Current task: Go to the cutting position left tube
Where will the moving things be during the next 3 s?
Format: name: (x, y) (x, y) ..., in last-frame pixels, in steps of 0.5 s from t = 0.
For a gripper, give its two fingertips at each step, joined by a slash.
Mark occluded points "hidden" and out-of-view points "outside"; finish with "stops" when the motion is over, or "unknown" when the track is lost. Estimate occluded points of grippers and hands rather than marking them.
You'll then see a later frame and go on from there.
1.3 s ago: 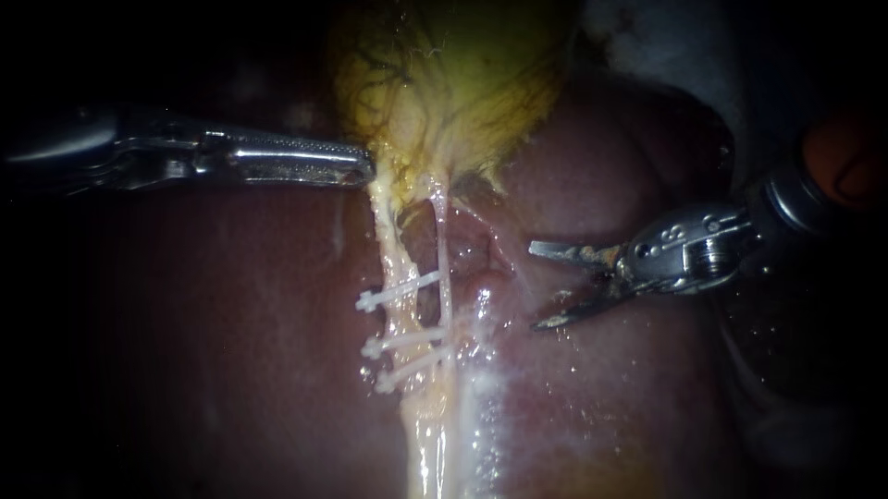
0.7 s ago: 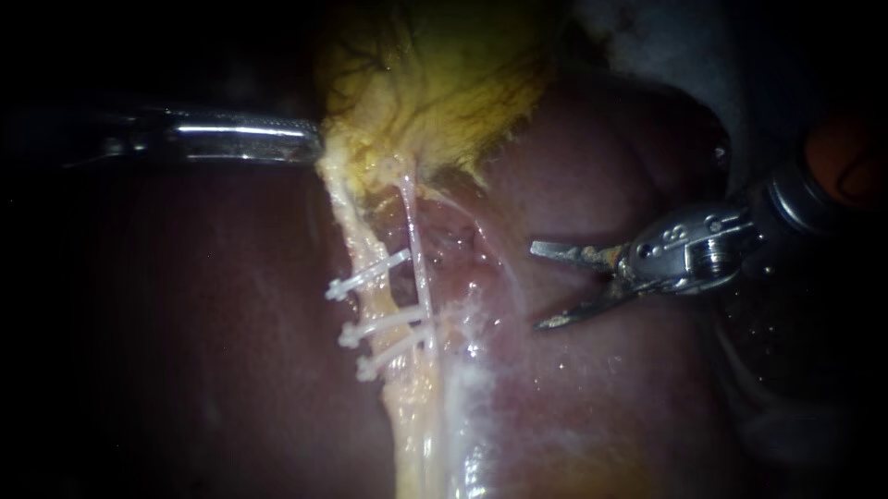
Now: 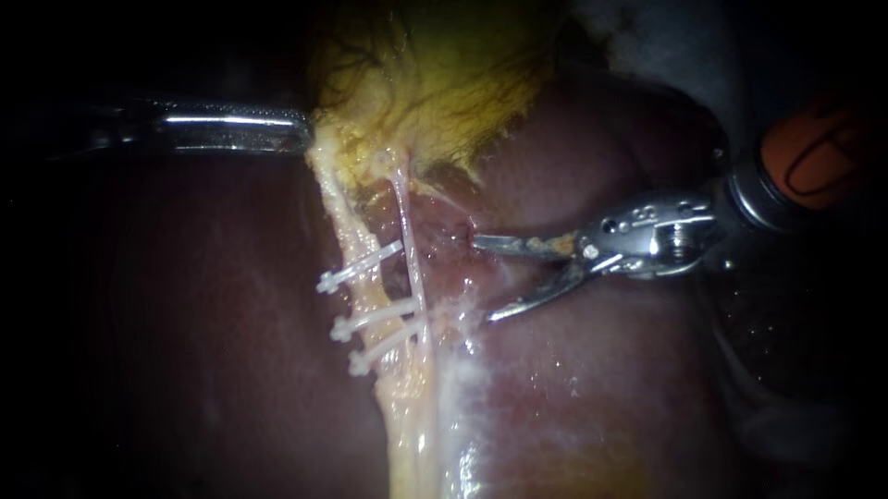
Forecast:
right gripper: (473, 241)/(487, 319) (427, 255)/(452, 323) (407, 263)/(426, 326) (392, 269)/(410, 329) (375, 276)/(389, 332) (336, 288)/(353, 340) (284, 301)/(312, 351)

